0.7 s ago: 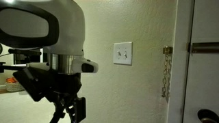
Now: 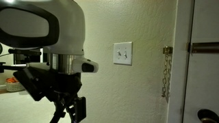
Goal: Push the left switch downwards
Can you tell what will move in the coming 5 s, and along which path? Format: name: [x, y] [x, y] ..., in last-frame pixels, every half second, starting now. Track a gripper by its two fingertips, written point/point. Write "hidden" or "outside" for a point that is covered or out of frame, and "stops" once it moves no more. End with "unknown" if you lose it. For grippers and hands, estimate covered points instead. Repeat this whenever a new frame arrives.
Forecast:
black two-finger gripper: [75, 122]/[55, 122] [78, 115]/[61, 108] [85, 103]/[71, 95] [93, 93]/[81, 87] [97, 89]/[86, 83] [97, 87]/[86, 82] [100, 80]/[90, 77] [105, 71]/[97, 69] [109, 60]/[106, 59] [113, 55]/[111, 54] [117, 51]/[116, 51]

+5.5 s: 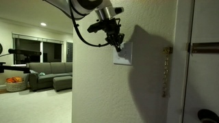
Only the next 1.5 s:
black two-finger gripper: [119, 52]/[117, 51] [118, 55]/[116, 54] [114, 60]/[111, 59] [106, 76]/[99, 73]

